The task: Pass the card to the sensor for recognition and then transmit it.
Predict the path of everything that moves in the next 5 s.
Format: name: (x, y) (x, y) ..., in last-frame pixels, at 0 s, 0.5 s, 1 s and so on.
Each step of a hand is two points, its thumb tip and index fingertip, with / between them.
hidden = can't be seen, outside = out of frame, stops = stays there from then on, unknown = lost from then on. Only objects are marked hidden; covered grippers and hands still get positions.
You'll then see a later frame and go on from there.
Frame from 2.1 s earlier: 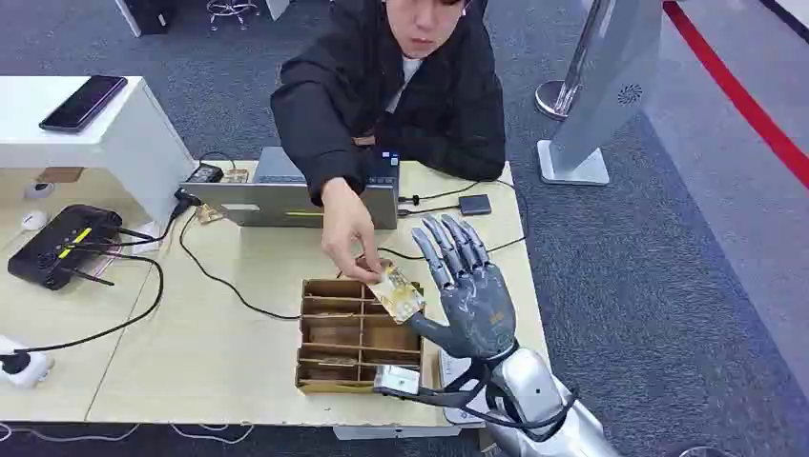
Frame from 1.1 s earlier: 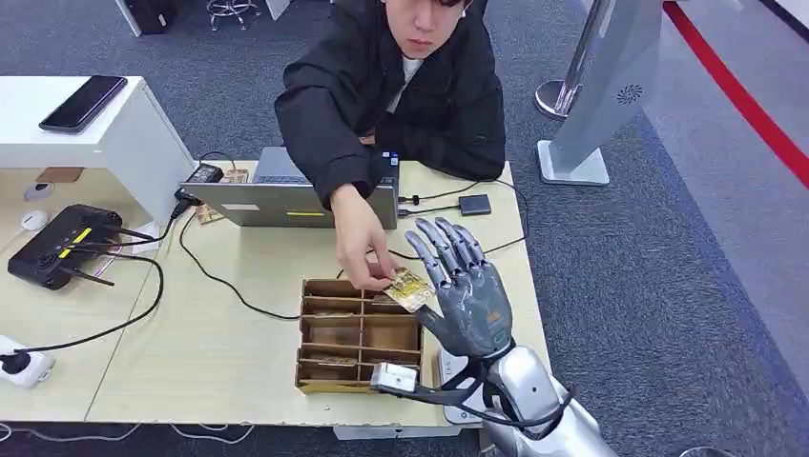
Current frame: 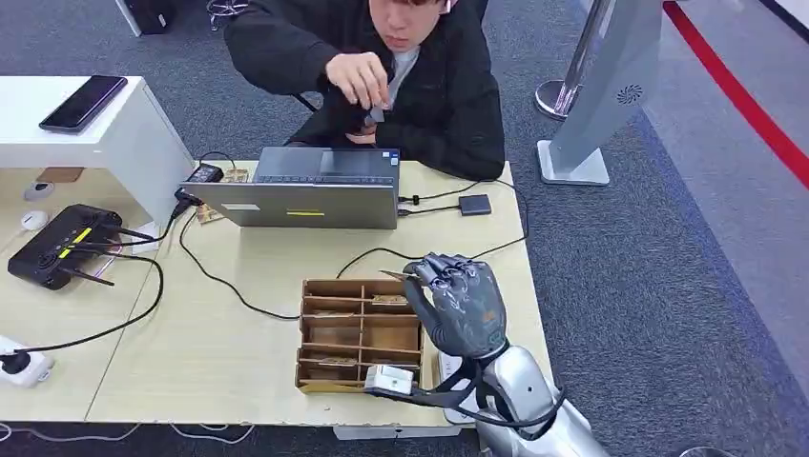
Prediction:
yellow patterned card: (404, 276) (410, 287) (430, 314) (444, 338) (456, 352) (464, 364) (465, 375) (464, 381) (467, 378) (470, 375) (473, 372)
robot hand: (408, 280)/(407, 269) (415, 293)/(415, 278) (433, 319)/(436, 301) (446, 341)/(452, 321) (457, 355)/(465, 336) (465, 367)/(473, 347) (465, 377)/(475, 357) (464, 383)/(475, 362) (466, 381)/(478, 360) (469, 378)/(481, 358) (471, 375)/(483, 355)
human hand on the left: (378, 96)/(386, 106) (375, 46)/(381, 62) (357, 16)/(364, 27) (303, 62)/(302, 72) (295, 106)/(286, 114) (330, 121)/(319, 132) (363, 125)/(349, 141) (351, 126)/(343, 140) (346, 126)/(350, 136) stops
human hand on the right: (362, 129)/(348, 135) (362, 128)/(347, 133) (362, 125)/(346, 131) (361, 125)/(347, 130) (361, 120)/(350, 126) (362, 120)/(353, 127) (363, 124)/(353, 132) (354, 116)/(344, 127) (328, 61)/(325, 78) outside outside

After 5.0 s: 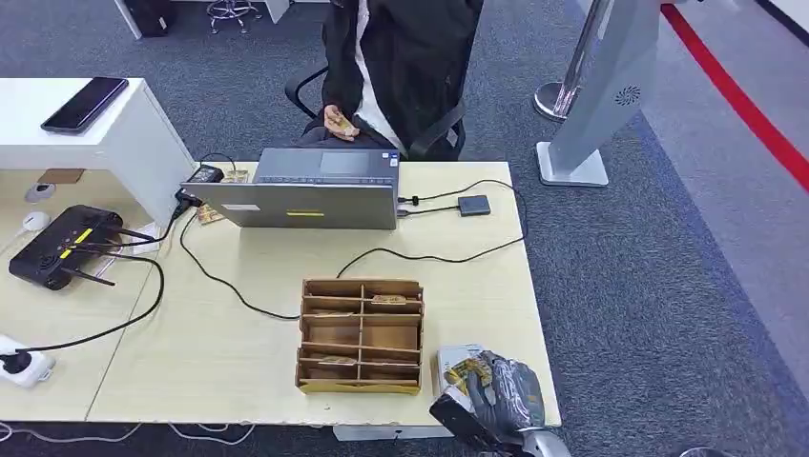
yellow patterned card: (473, 372) (475, 371) (478, 370) (482, 366) (490, 353) (492, 335) (487, 316) (476, 293) (443, 257) (420, 232) (412, 177)
robot hand: (471, 375)/(483, 355) (474, 374)/(485, 353) (477, 371)/(488, 351) (482, 367)/(492, 348) (488, 356)/(498, 339) (490, 338)/(497, 323) (486, 318)/(492, 304) (476, 296)/(480, 282) (445, 261)/(447, 246) (422, 238)/(421, 222) (410, 252)/(418, 206)
human hand on the right: outside outside (368, 100)/(375, 112) (348, 122)/(343, 133) (345, 126)/(339, 136) (368, 112)/(358, 131) (427, 81)/(406, 122) (450, 184)/(434, 209) (427, 215)/(409, 235) (406, 219)/(392, 237) (406, 170)/(396, 183)

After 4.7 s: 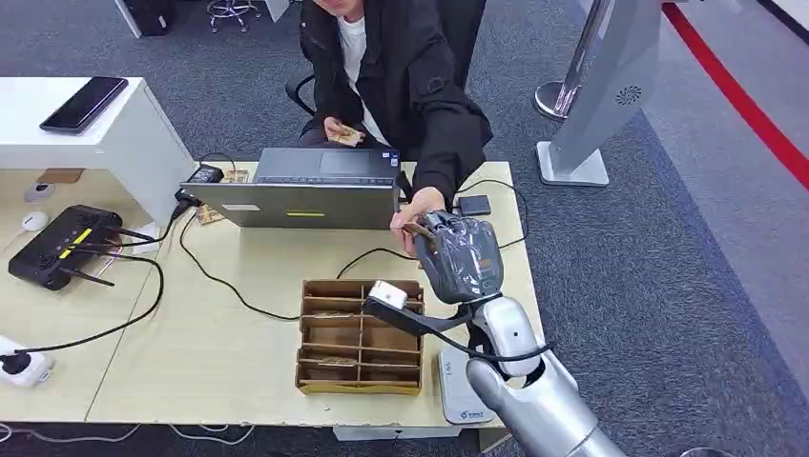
yellow patterned card: (420, 230) (406, 142) hidden hidden hidden hidden (335, 141) (334, 141) (334, 141) (334, 142) (329, 137)
robot hand: (420, 239)/(418, 222) (403, 260)/(418, 195) (385, 280)/(416, 190) (386, 303)/(417, 203) (408, 340)/(425, 231) (423, 375)/(426, 263) (431, 393)/(431, 280) (414, 387)/(417, 275) (393, 373)/(402, 263) (364, 345)/(386, 243) (376, 328)/(385, 239)
human hand on the left: (346, 131)/(359, 139) (347, 129)/(359, 137) (339, 124)/(345, 135) (329, 122)/(329, 134) (334, 117)/(331, 130) (332, 128)/(324, 138) (334, 131)/(324, 141) (337, 130)/(327, 140) (339, 128)/(330, 137) (341, 124)/(333, 132) (335, 120)/(327, 127)
human hand on the right: (404, 220)/(397, 235) (406, 138)/(396, 149) (362, 116)/(356, 128) (329, 124)/(325, 137) (326, 121)/(324, 131) (327, 133)/(321, 140) (338, 138)/(325, 143) (338, 136)/(326, 143) (337, 135)/(326, 144) (335, 136)/(325, 145) (331, 131)/(320, 140)

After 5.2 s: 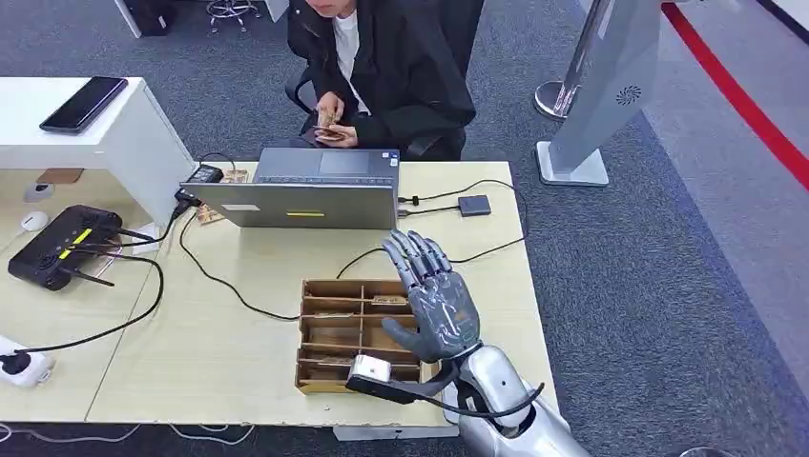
yellow patterned card: (326, 134) (310, 126) (311, 131) stops
robot hand: (386, 322)/(386, 239) (386, 327)/(378, 247) (379, 333)/(365, 257) (372, 335)/(355, 259) (374, 331)/(359, 258) (374, 326)/(359, 263) (375, 319)/(368, 280) (377, 318)/(371, 284) (380, 319)/(369, 280) (384, 317)/(383, 285) (388, 311)/(384, 295)
human hand on the left: (332, 117)/(324, 125) (316, 96)/(310, 105) (318, 109)/(310, 114) (311, 104)/(303, 110) (311, 112)/(305, 119) (302, 96)/(297, 101) (306, 104)/(299, 109) (308, 108)/(300, 113) (308, 110)/(300, 114) (316, 117)/(308, 122) (319, 121)/(310, 124)
human hand on the right: (329, 129)/(317, 138) (312, 117)/(303, 133) (314, 119)/(304, 134) (312, 122)/(303, 138) stops

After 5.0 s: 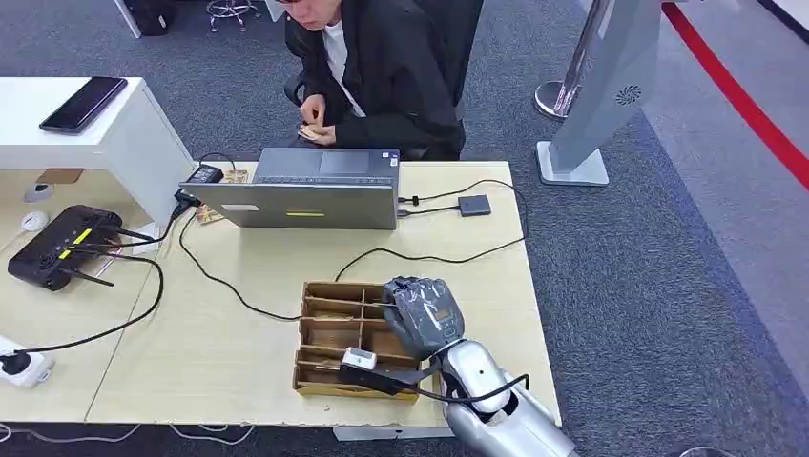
yellow patterned card: (308, 135) (310, 134) (310, 138) (311, 135) (301, 124) (334, 120) (331, 107) (322, 116) (322, 115) (321, 114) (328, 111)
beige patterned card: (391, 306) (391, 306) (389, 309) (384, 300) (385, 284) (387, 275) (380, 260) (377, 250) (394, 227) (412, 205) (392, 135)
robot hand: (388, 311)/(384, 295) (386, 311)/(383, 297) (384, 314)/(386, 299) (377, 309)/(375, 295) (375, 298)/(378, 284) (378, 292)/(380, 279) (373, 276)/(373, 264) (369, 261)/(370, 249) (372, 266)/(369, 227) (375, 271)/(368, 206) (360, 284)/(375, 195)
human hand on the left: (319, 121)/(310, 124) (313, 119)/(305, 124) (296, 111)/(283, 112) (312, 121)/(305, 125) (304, 114)/(294, 119) (326, 109)/(320, 117) (322, 106)/(322, 119) (319, 114)/(315, 125) (318, 110)/(316, 122) (317, 107)/(317, 119) (326, 104)/(324, 117)
human hand on the right: (310, 128)/(302, 135) (311, 126)/(303, 135) (308, 130)/(302, 138) (310, 129)/(303, 136) (319, 117)/(317, 133) (364, 110)/(360, 126) (387, 175)/(406, 227) (368, 189)/(380, 216) (386, 193)/(396, 213) (404, 197)/(412, 210) (388, 128)/(393, 137)

